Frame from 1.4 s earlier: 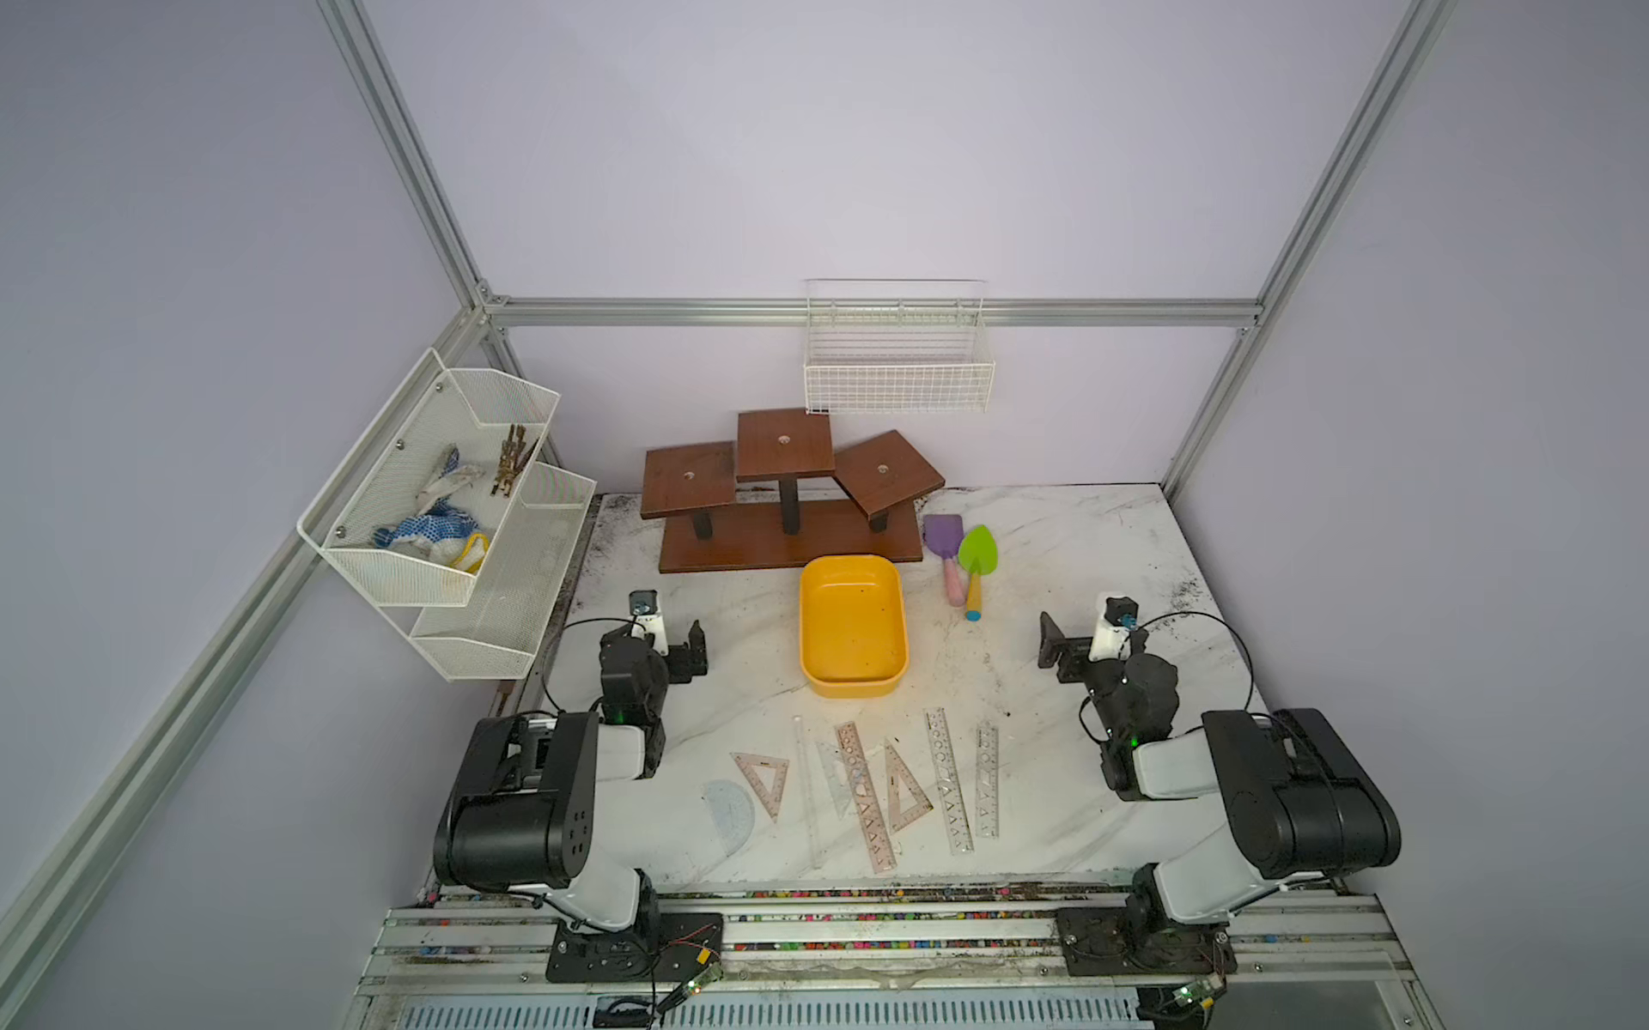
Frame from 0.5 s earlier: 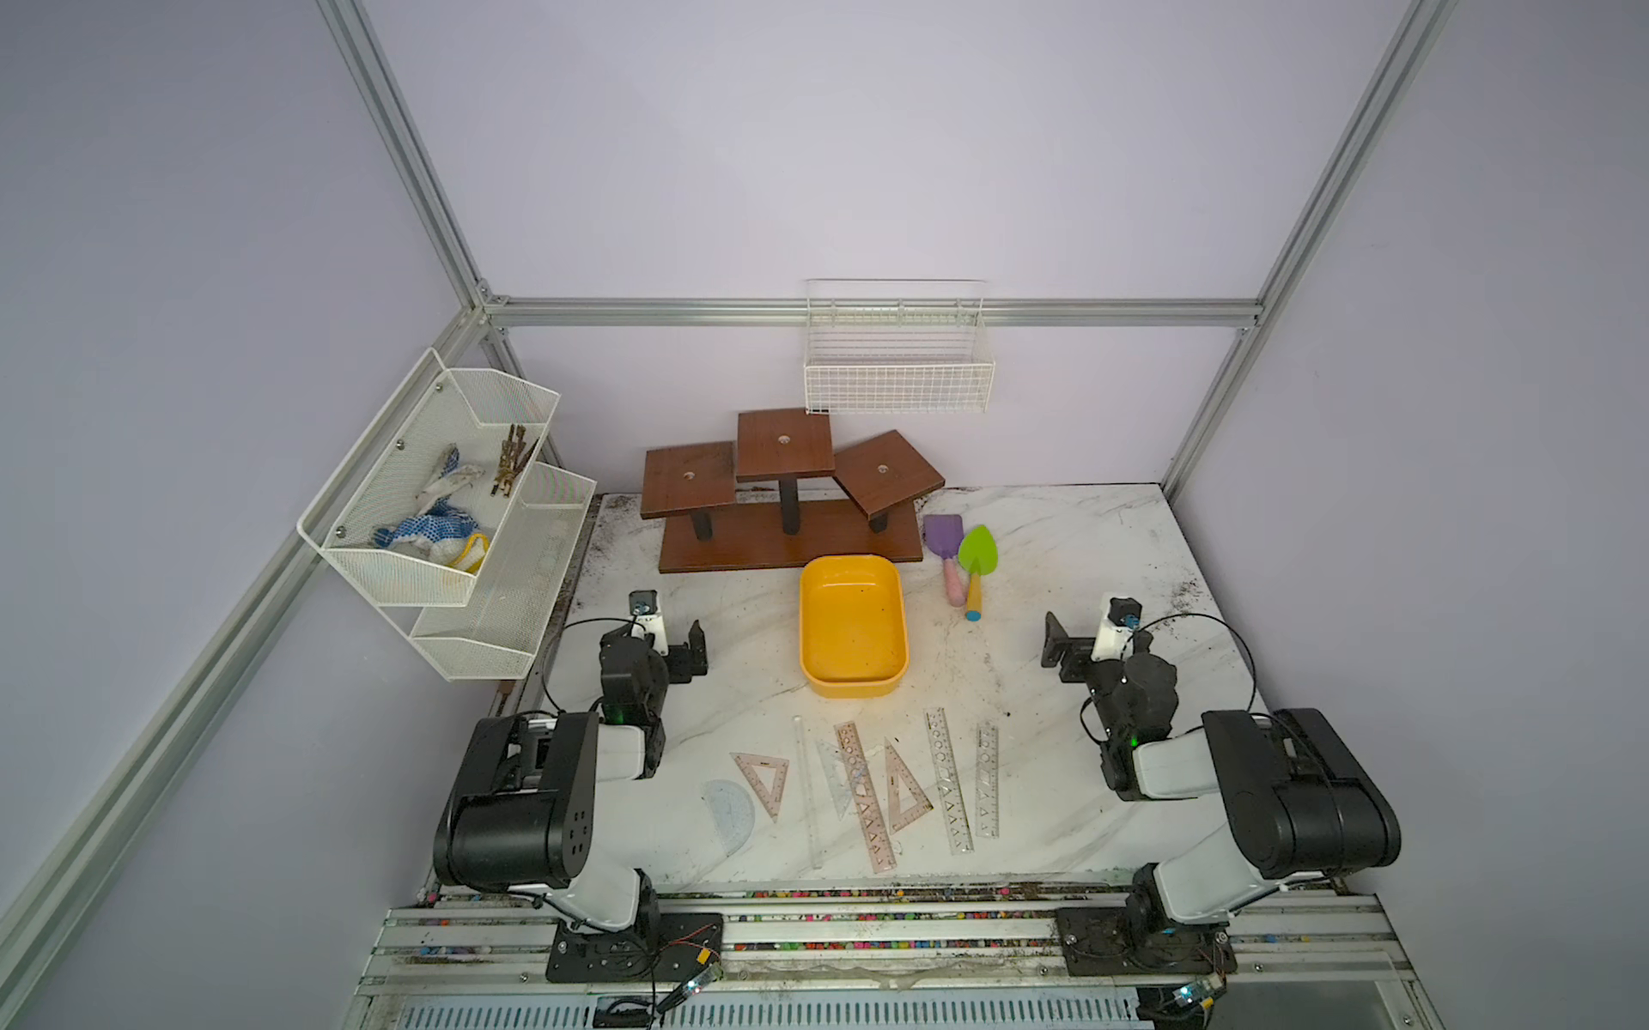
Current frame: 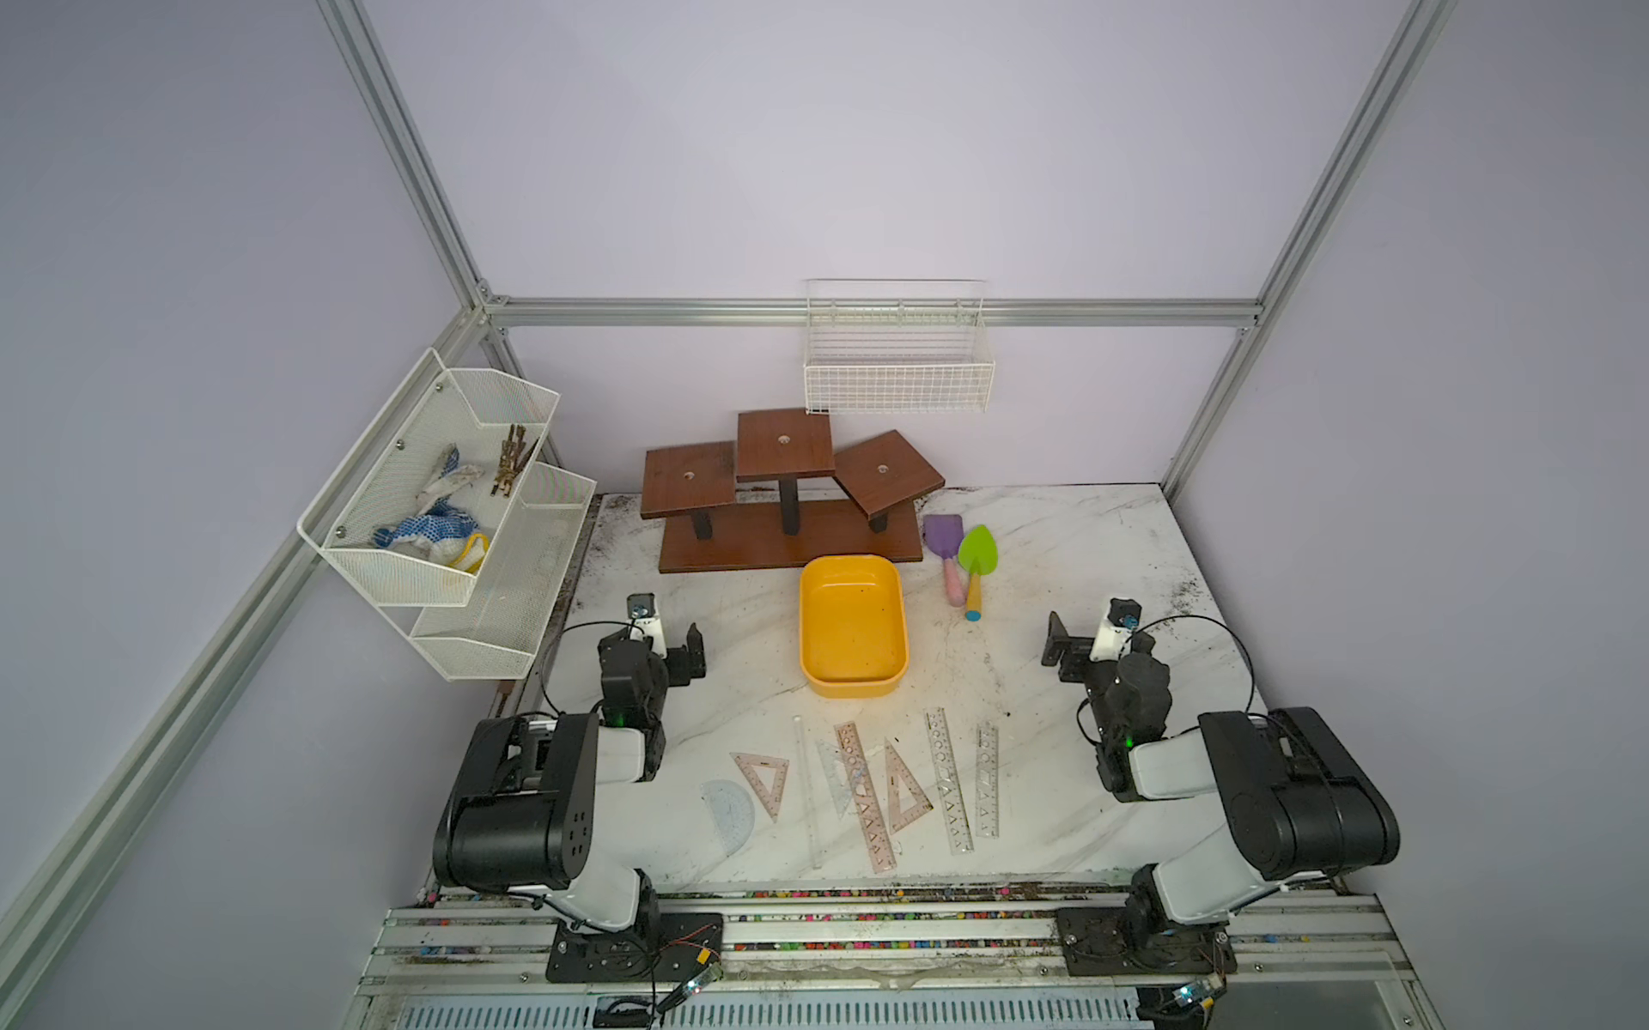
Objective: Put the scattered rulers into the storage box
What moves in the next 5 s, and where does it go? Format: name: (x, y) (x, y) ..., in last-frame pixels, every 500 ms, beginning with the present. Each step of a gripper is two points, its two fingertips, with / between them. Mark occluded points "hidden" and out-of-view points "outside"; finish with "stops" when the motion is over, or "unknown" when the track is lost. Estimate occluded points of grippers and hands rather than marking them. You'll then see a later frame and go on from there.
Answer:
robot's left gripper: (631, 628)/(693, 626) (637, 563)/(703, 555) (734, 566)/(790, 555) (788, 622)/(833, 610) (816, 636)/(853, 626) (811, 636)/(853, 625) (771, 628)/(820, 620) (701, 662)/(753, 653) (673, 670)/(728, 658) stops
robot's right gripper: (1053, 614)/(1116, 618) (1028, 549)/(1094, 554) (897, 548)/(948, 547) (886, 596)/(914, 597) (887, 606)/(909, 608) (890, 608)/(915, 610) (892, 618)/(921, 614) (806, 766)/(831, 754) (792, 785)/(817, 774) stops

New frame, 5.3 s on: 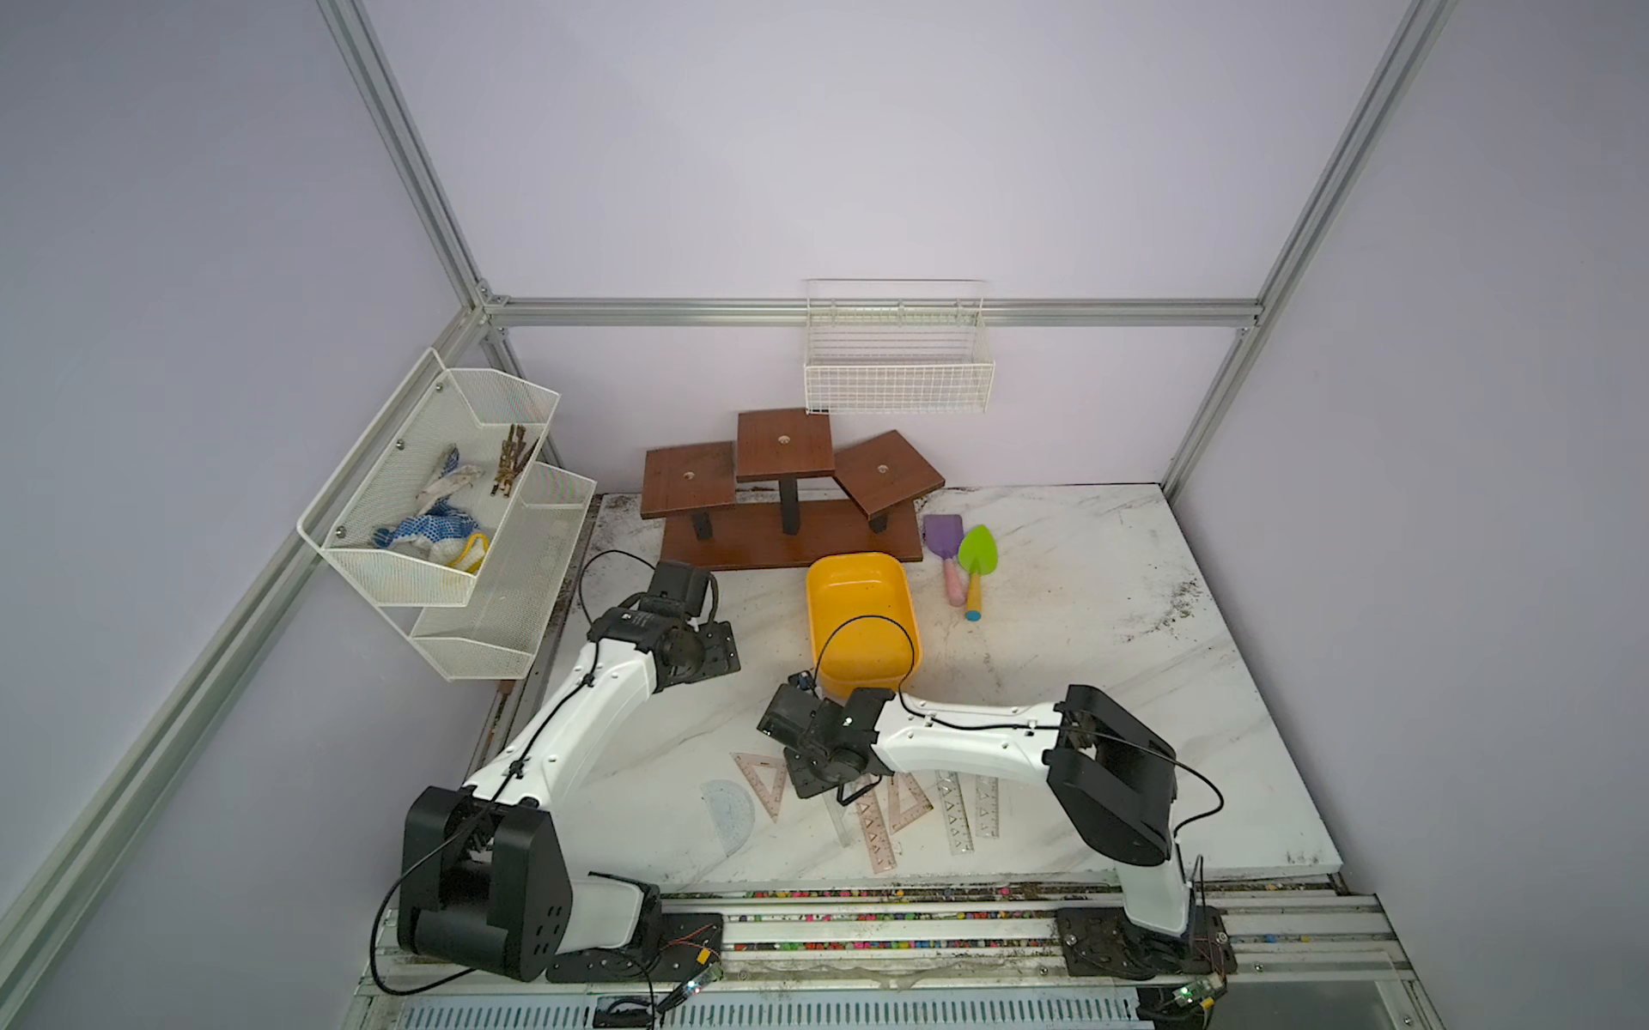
long clear ruler: (822, 775) (833, 713) (843, 642) (848, 619) stops
robot's left gripper: (673, 669)/(727, 654) (697, 636)/(749, 621) (725, 623)/(773, 608) (731, 619)/(778, 604) (733, 622)/(780, 607) (733, 623)/(779, 608) (734, 623)/(780, 607) (734, 623)/(780, 607) (734, 623)/(780, 606) (742, 655)/(786, 639) (790, 748)/(834, 741)
robot's right gripper: (811, 766)/(819, 764) (815, 695)/(823, 694) (843, 592)/(850, 592) (842, 600)/(848, 600) (837, 608)/(844, 608) (839, 609)/(846, 608) (842, 613)/(849, 613) (841, 628)/(847, 627) (835, 620)/(851, 619) (849, 626)/(865, 623) (876, 763)/(893, 756)

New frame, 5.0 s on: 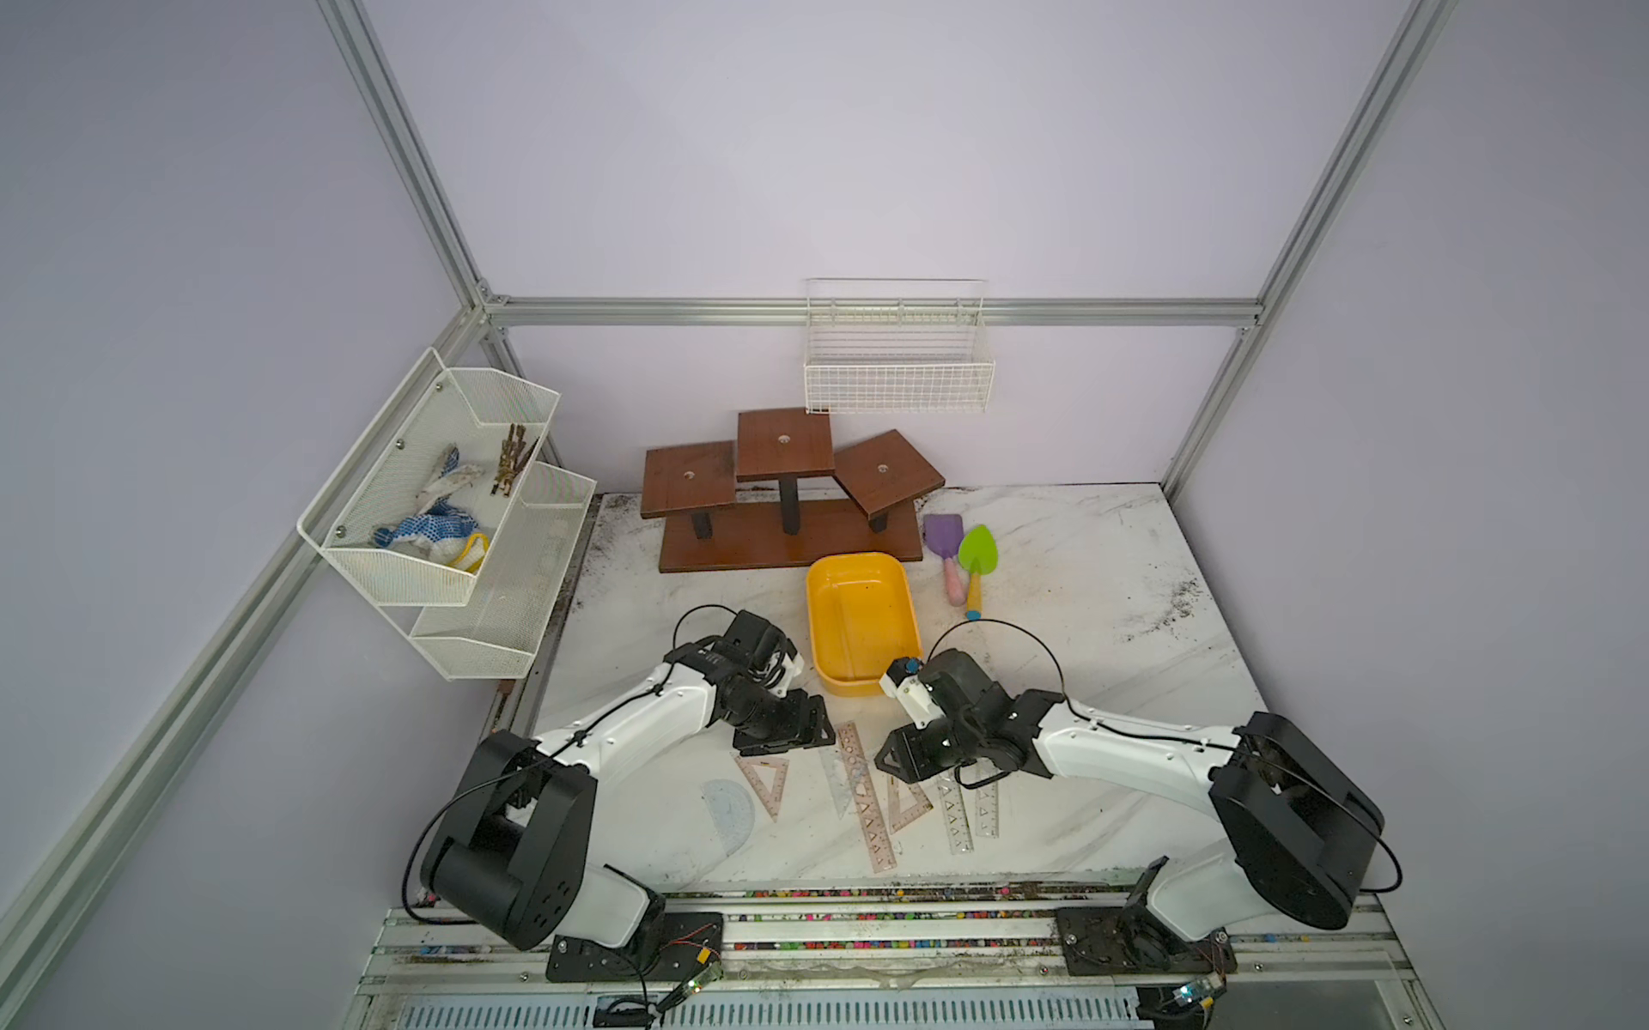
small clear bluish ruler: (835, 775) (835, 775) (835, 775) (835, 775) (837, 776) (837, 778) (838, 765) (851, 656) (858, 600) (856, 620) (853, 631)
robot's left gripper: (790, 748)/(834, 741) (800, 770)/(845, 764) (809, 769)/(848, 763) (818, 768)/(853, 760) (824, 768)/(857, 760) (826, 768)/(859, 760) (810, 750)/(846, 740) (789, 651)/(827, 641) stops
robot's right gripper: (876, 763)/(893, 756) (868, 759)/(885, 752) (867, 764)/(885, 760) (861, 767)/(879, 764) (857, 768)/(870, 767) (859, 767)/(862, 767) (854, 754)/(857, 755) (867, 649)/(869, 649) (870, 585)/(872, 584) (864, 604)/(866, 604) (864, 611)/(866, 611)

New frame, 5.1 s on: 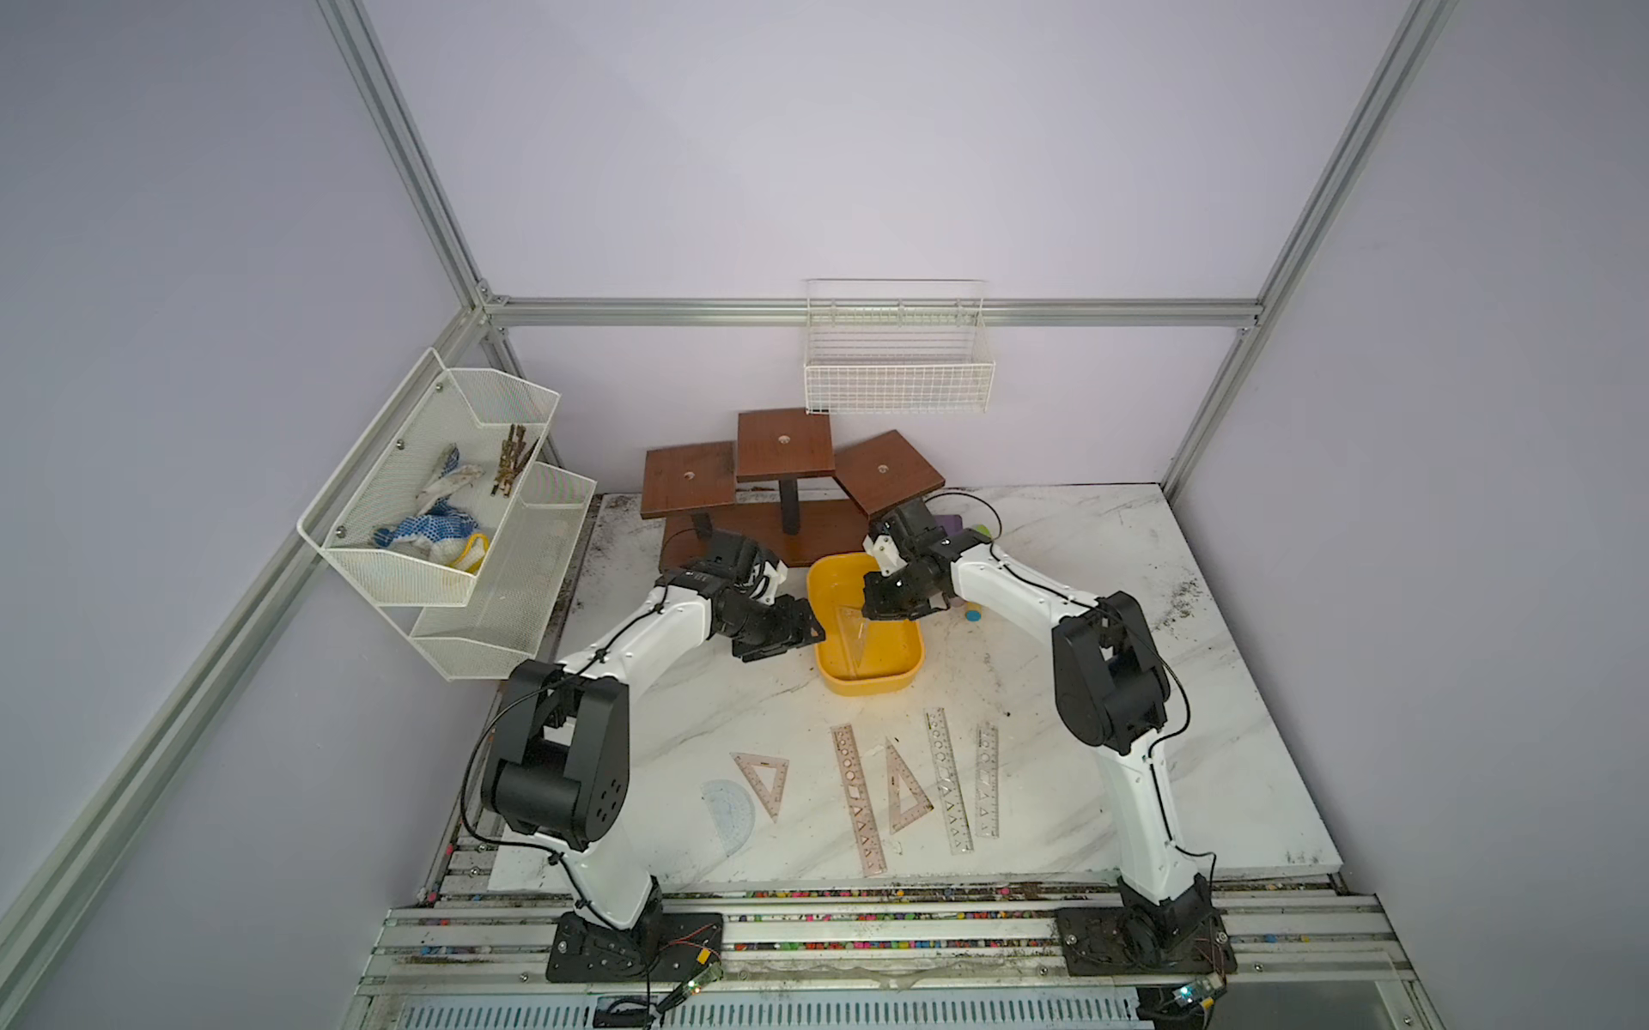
robot's left gripper: (788, 647)/(824, 635) (787, 647)/(823, 635) (787, 656)/(823, 643) (797, 753)/(838, 743) (809, 772)/(845, 760) (810, 780)/(843, 769) (814, 779)/(841, 769) stops
robot's right gripper: (864, 611)/(866, 611) (867, 614)/(876, 614) (866, 605)/(881, 603) (885, 752)/(900, 745) (870, 807)/(884, 801) (852, 815)/(865, 810) (851, 797)/(853, 797) (853, 787)/(855, 786) stops

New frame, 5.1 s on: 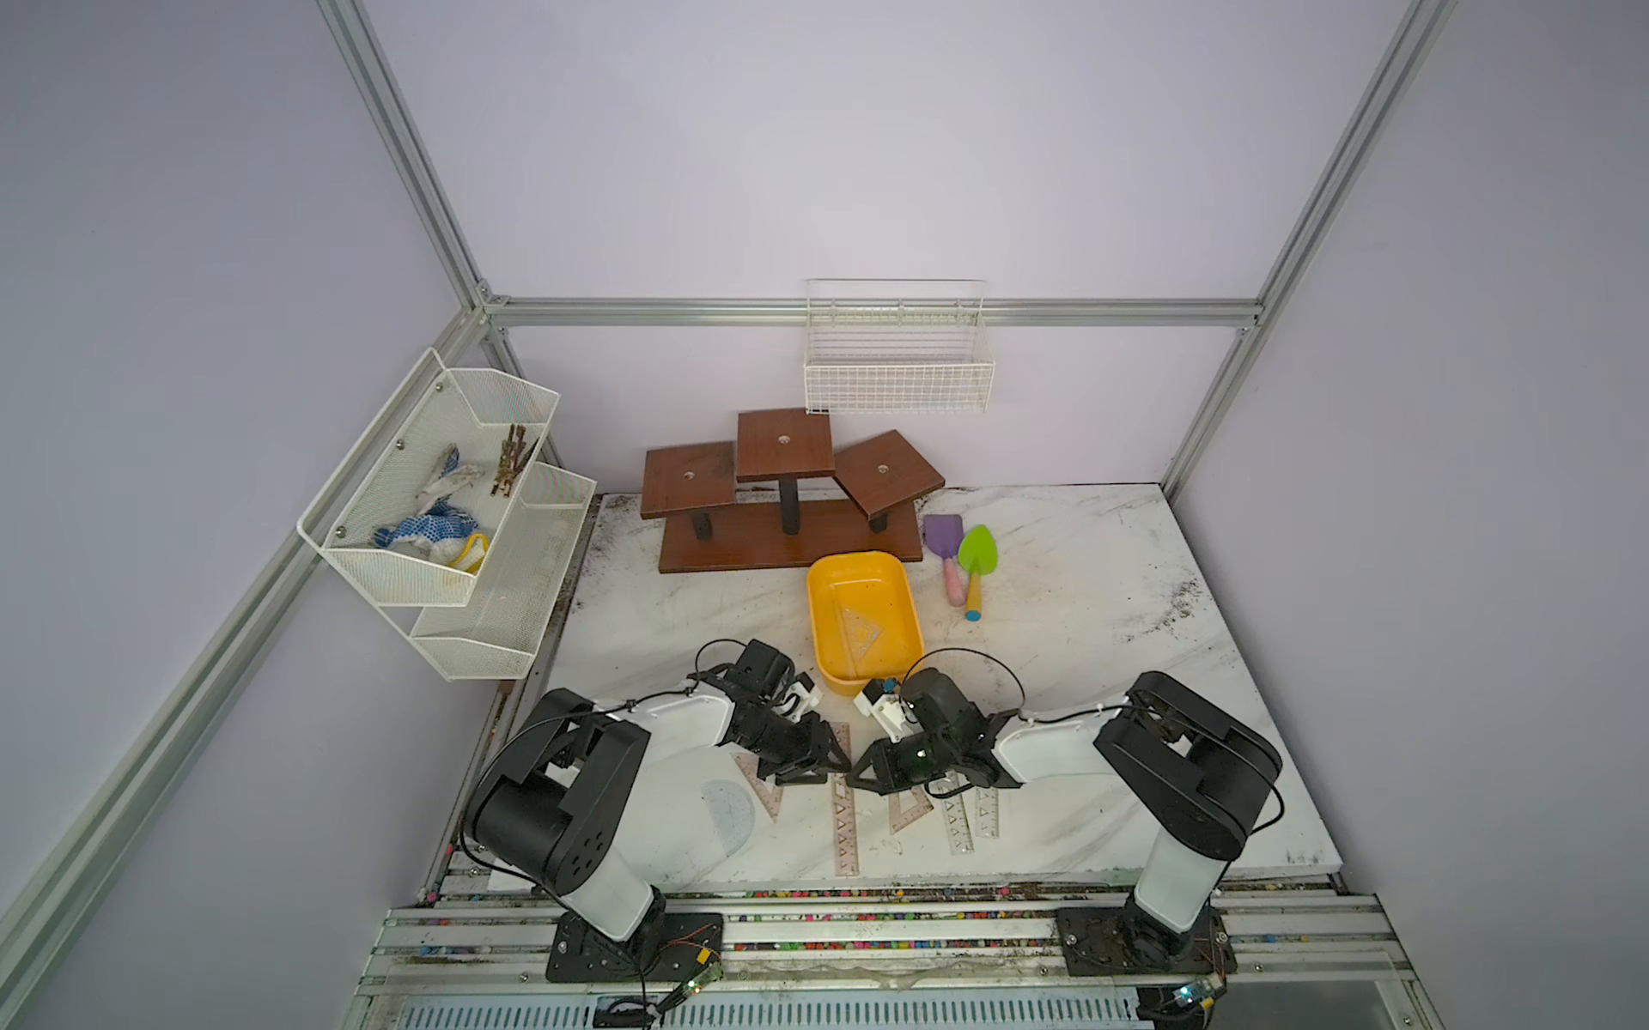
long pink ruler: (842, 798) (842, 798) (844, 798) (848, 764) (854, 694) (858, 677) (863, 659) (858, 648) (846, 615) (860, 609) (859, 618)
robot's left gripper: (826, 778)/(849, 769) (832, 778)/(848, 771) (838, 779)/(842, 778) (838, 761)/(838, 761) (848, 661)/(848, 661) (851, 640)/(851, 640) (851, 637)/(851, 637) (852, 634)/(852, 634) (828, 624)/(846, 611) (801, 623)/(828, 610) (796, 632)/(824, 620)
robot's right gripper: (850, 780)/(852, 779) (850, 778)/(852, 778) (851, 774)/(853, 774) (864, 734)/(866, 734) (861, 682)/(868, 686) (867, 671)/(871, 677) (871, 663)/(874, 669) (860, 652)/(860, 653) (846, 617)/(847, 618) (860, 602)/(863, 603) (859, 619)/(862, 619)

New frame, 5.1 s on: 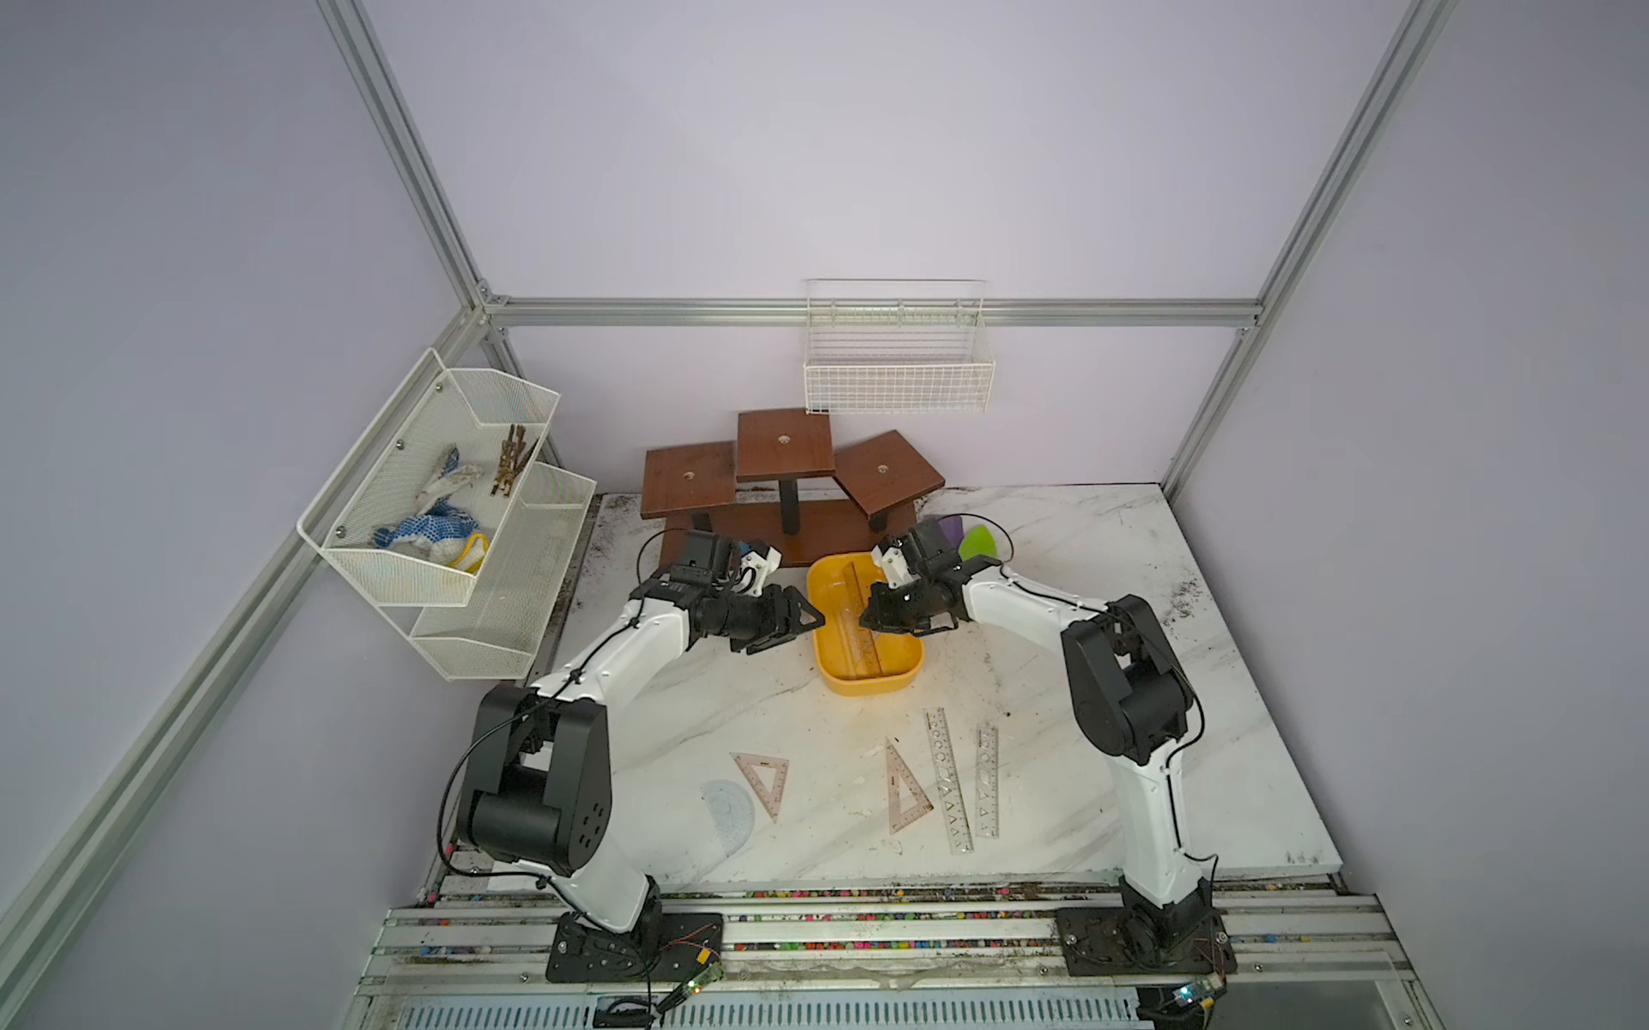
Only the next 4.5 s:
robot's left gripper: (796, 632)/(824, 620) (796, 632)/(824, 620) (795, 631)/(822, 619) (793, 631)/(820, 618) (795, 645)/(824, 632) (829, 714)/(866, 708) (829, 722)/(867, 716) (829, 725)/(867, 719) (823, 729)/(861, 722) (831, 754)/(868, 748)
robot's right gripper: (859, 621)/(862, 622) (854, 630)/(857, 630) (857, 635)/(860, 636) (850, 628)/(859, 628) (859, 606)/(872, 606) (903, 748)/(919, 741) (893, 797)/(912, 789) (875, 785)/(893, 778) (850, 773)/(868, 765) (877, 768)/(887, 764)

